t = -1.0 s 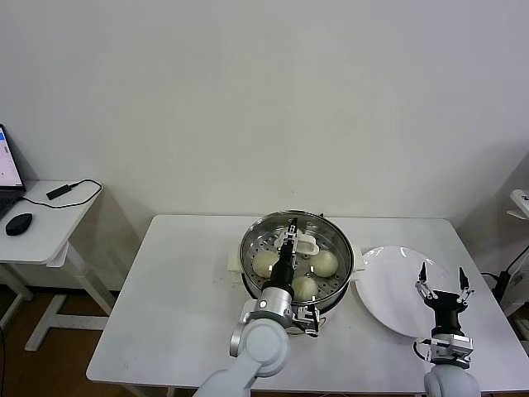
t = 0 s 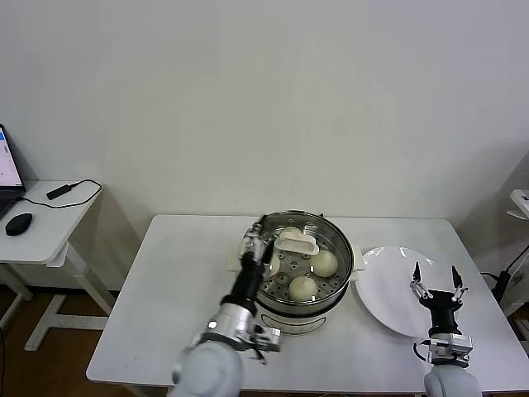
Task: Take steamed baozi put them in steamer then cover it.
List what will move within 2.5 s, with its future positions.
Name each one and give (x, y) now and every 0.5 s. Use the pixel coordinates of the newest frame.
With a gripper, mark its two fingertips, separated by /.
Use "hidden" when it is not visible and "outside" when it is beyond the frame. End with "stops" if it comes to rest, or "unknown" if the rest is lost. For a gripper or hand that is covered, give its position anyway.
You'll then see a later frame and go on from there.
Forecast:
robot's left gripper: (272, 219)/(278, 244) (204, 212)/(233, 233) (180, 233)/(215, 246) (174, 248)/(210, 258) (173, 255)/(209, 265) (173, 258)/(209, 268)
robot's right gripper: (459, 268)/(422, 263) (446, 276)/(411, 272) (435, 287)/(402, 282) (428, 292)/(395, 288) (425, 295)/(393, 291) (426, 297)/(394, 293)

